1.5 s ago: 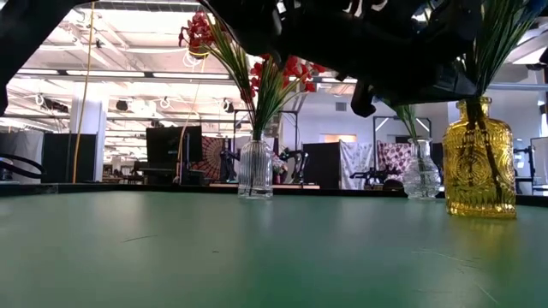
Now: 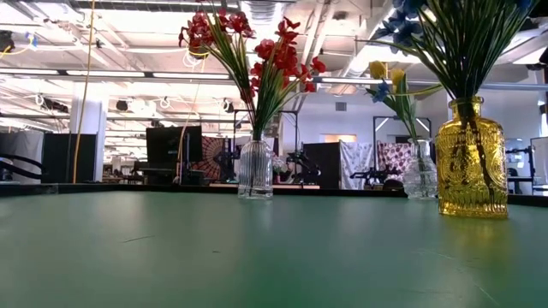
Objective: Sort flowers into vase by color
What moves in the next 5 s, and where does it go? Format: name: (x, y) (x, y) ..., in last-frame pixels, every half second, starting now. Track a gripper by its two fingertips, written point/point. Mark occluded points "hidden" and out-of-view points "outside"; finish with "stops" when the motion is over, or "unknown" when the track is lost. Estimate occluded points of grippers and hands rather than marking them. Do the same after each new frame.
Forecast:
robot's left gripper: outside outside (149, 27)/(145, 15) (147, 56)/(143, 47) (146, 76)/(142, 68) (146, 71)/(142, 63) (146, 71)/(141, 63) (146, 75)/(142, 68) (141, 102)/(137, 99) stops

